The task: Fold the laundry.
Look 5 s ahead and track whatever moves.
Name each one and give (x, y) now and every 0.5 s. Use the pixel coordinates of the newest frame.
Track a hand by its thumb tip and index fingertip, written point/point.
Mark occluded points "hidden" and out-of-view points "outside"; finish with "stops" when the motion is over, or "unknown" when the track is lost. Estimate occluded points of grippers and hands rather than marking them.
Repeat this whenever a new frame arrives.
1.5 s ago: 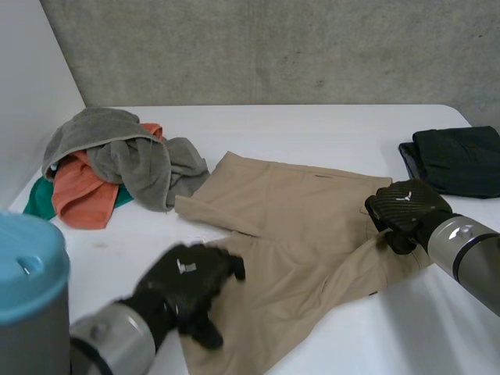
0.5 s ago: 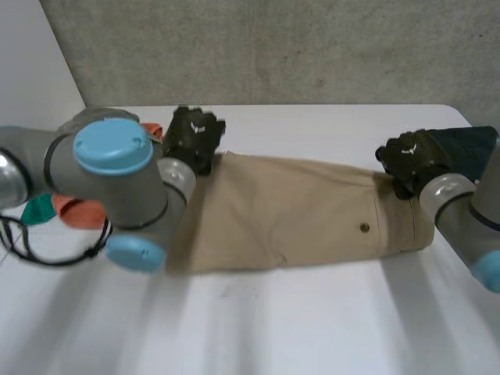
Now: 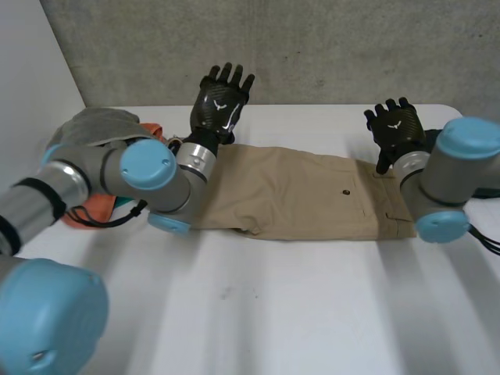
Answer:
khaki shorts: (297, 194) (302, 198) (307, 203) (298, 219) (298, 219) (297, 220) (296, 223) (293, 218) (293, 213) (293, 208) (294, 202)
left robot hand: (230, 140)/(252, 77) (227, 152)/(246, 83) (223, 165)/(241, 90) (226, 137)/(241, 53) (263, 197)/(279, 130) (273, 211)/(302, 142) (295, 190)/(348, 102) (298, 199)/(356, 112) (298, 202)/(356, 115) (294, 201)/(351, 114) (291, 200)/(347, 113)
right robot hand: (380, 170)/(368, 113) (331, 195)/(318, 156) (281, 220)/(269, 199) (302, 211)/(255, 142) (342, 212)/(319, 148) (340, 246)/(309, 184) (345, 273)/(303, 202) (330, 245)/(303, 191) (327, 238)/(303, 187) (330, 243)/(303, 188) (332, 231)/(306, 182)

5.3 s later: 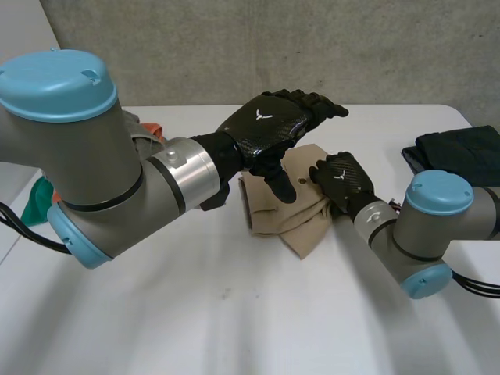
khaki shorts: (295, 199) (414, 66) (468, 147) (471, 149) stops
gray towel: (134, 159) (134, 159) (134, 159) (134, 159) (139, 160) (210, 149) (255, 175) (248, 218) (236, 229) (230, 227) (224, 224)
left robot hand: (290, 200)/(346, 112) (289, 187)/(345, 97) (272, 182)/(324, 92) (190, 117)/(215, 26) (138, 118)/(147, 66) (188, 103)/(197, 71) (233, 114)/(246, 82) (229, 167)/(241, 132) (208, 198)/(218, 156) (186, 206)/(196, 166) (170, 208)/(178, 173)
right robot hand: (332, 207)/(312, 173) (452, 77)/(446, 43) (496, 159)/(485, 131) (478, 139)/(456, 80) (435, 187)/(403, 122) (378, 221)/(363, 156) (354, 192)/(350, 154) (349, 187)/(342, 157) (325, 227)/(322, 168) (282, 250)/(280, 197) (246, 262)/(243, 223)

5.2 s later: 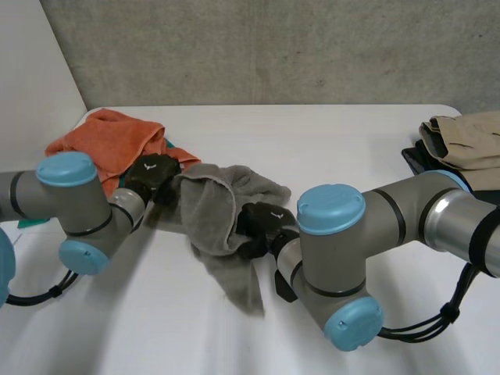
gray towel: (223, 222) (246, 185) (255, 118) (264, 125) (285, 188) (270, 183) (264, 163) (293, 120) (295, 74) (270, 162) (273, 177)
left robot hand: (172, 198)/(178, 173) (148, 142)/(154, 122) (139, 81)/(144, 60) (150, 94)/(155, 74) (168, 155)/(173, 137) (168, 137)/(172, 120) (156, 112)/(159, 96) (120, 71)/(124, 52) (125, 9)/(129, 0) (153, 186)/(161, 162) (143, 215)/(148, 194)
right robot hand: (242, 252)/(238, 230) (344, 164)/(336, 145) (394, 91)/(387, 70) (398, 127)/(392, 93) (400, 230)/(391, 183) (400, 261)/(383, 221) (404, 202)/(395, 180) (498, 59)/(497, 36) (496, 0)/(491, 0) (407, 184)/(396, 168) (418, 213)/(408, 196)

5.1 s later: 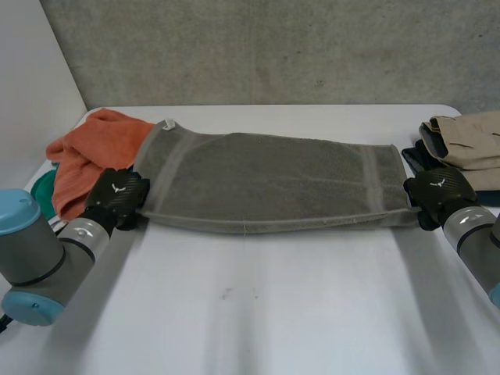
gray towel: (273, 180) (283, 211) (286, 214) (290, 217) (291, 220) (282, 223) (274, 225) (274, 227) (274, 227) (277, 228) (281, 234)
left robot hand: (141, 220)/(145, 200) (102, 244)/(109, 227) (124, 230)/(136, 194) (147, 215)/(164, 162) (165, 203)/(184, 135) (163, 201)/(181, 129) (161, 199)/(178, 124) (224, 217)/(248, 146) (243, 228)/(268, 162) (195, 222)/(211, 151) (213, 217)/(230, 139)
right robot hand: (420, 219)/(411, 202) (478, 238)/(462, 216) (465, 246)/(445, 210) (452, 253)/(428, 204) (422, 257)/(397, 201) (327, 250)/(306, 212) (232, 244)/(216, 222) (287, 265)/(264, 219) (350, 273)/(324, 219) (335, 239)/(318, 208) (310, 212)/(296, 173)

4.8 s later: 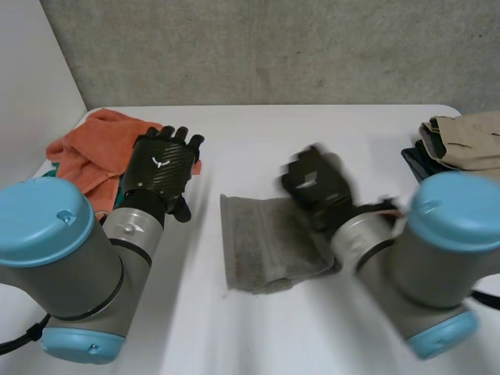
gray towel: (283, 231) (278, 237) (266, 244) (257, 245) (267, 221) (300, 166) (357, 123) (477, 130) stops
orange towel: (111, 162) (111, 162) (111, 162) (111, 162) (111, 162) (111, 162) (111, 162) (111, 162) (111, 162) (124, 167) (189, 190)
left robot hand: (185, 218)/(202, 138) (254, 216)/(274, 139) (250, 253)/(264, 181) (239, 252)/(269, 175) (248, 225)/(299, 140) (246, 221)/(299, 135) (248, 222)/(302, 136) (265, 238)/(322, 153) (253, 217)/(306, 129) (158, 121)/(171, 37) (203, 139)/(216, 80)
right robot hand: (301, 209)/(284, 184) (325, 217)/(312, 156) (310, 247)/(291, 182) (295, 284)/(262, 220) (305, 269)/(270, 207) (329, 186)/(307, 142) (348, 119)/(337, 90) outside outside (432, 110)/(416, 18) (420, 159)/(404, 76)

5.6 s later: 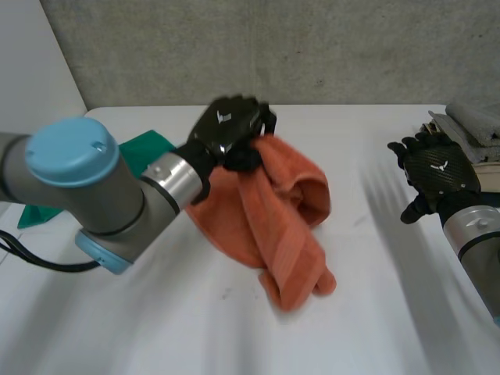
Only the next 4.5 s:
orange towel: (267, 217) (231, 228) (224, 220) (264, 151) (254, 223) (254, 227) (254, 225) (267, 168) (263, 197) (262, 219)
left robot hand: (256, 160)/(270, 131) (177, 187)/(186, 158) (173, 172)/(183, 142) (169, 109)/(180, 77) (169, 187)/(179, 136) (177, 202)/(183, 144) (195, 210)/(198, 172) (174, 108)/(174, 85) (185, 144)/(189, 120) (190, 179)/(202, 116)
right robot hand: (405, 219)/(390, 145) (341, 240)/(320, 175) (283, 196)/(282, 178) (356, 80)/(356, 59) (323, 202)/(305, 154) (345, 228)/(325, 176) (362, 238)/(351, 216) (428, 153)/(411, 129) (402, 167)/(387, 145) (383, 217)/(370, 195)

